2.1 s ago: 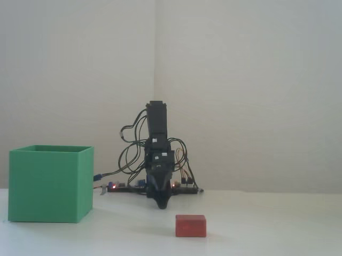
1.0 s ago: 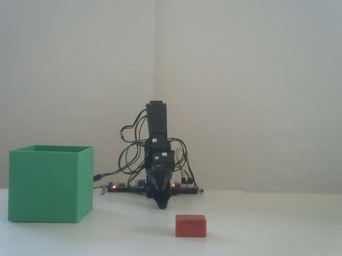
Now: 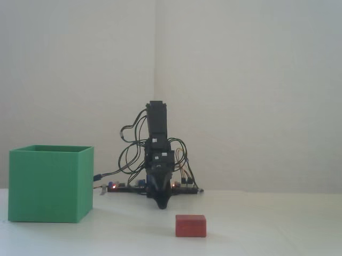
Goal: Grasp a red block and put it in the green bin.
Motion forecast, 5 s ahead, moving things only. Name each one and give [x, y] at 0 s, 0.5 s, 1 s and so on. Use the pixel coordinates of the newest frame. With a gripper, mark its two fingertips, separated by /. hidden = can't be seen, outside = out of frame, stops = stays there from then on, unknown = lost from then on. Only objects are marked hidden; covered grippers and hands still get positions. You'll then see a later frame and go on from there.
black robot gripper: [162, 207]/[162, 206] [162, 207]/[162, 206] [161, 169]/[161, 174] [160, 130]/[161, 142] [165, 173]/[165, 177] [158, 162]/[159, 168] [170, 190]/[169, 190] [177, 191]/[175, 193] [176, 195]/[174, 197] [185, 209]/[179, 209] [193, 214]/[186, 214]

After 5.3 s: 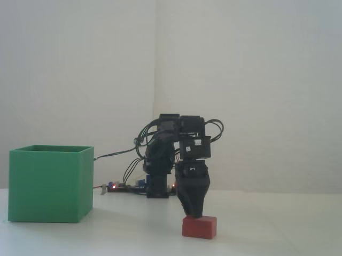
red block: [199, 227] [199, 227] [198, 225] [185, 187] [129, 133] [90, 91] [68, 108] hidden hidden hidden hidden
black robot gripper: [197, 217]/[190, 217] [196, 226]/[189, 224] [190, 231]/[186, 228] [177, 185]/[176, 184] [121, 124]/[132, 131] [82, 80]/[100, 96] [59, 98]/[77, 111] [47, 94]/[66, 113] [62, 81]/[79, 103] [120, 43]/[128, 68] [138, 63]/[143, 89]

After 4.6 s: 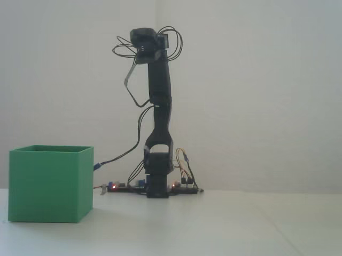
black robot gripper: [134, 35]/[139, 60] [139, 70]/[144, 96] [144, 104]/[150, 131] [151, 145]/[156, 166] [160, 190]/[163, 201] [159, 185]/[165, 203] [156, 185]/[164, 204] [154, 188]/[161, 207] stops

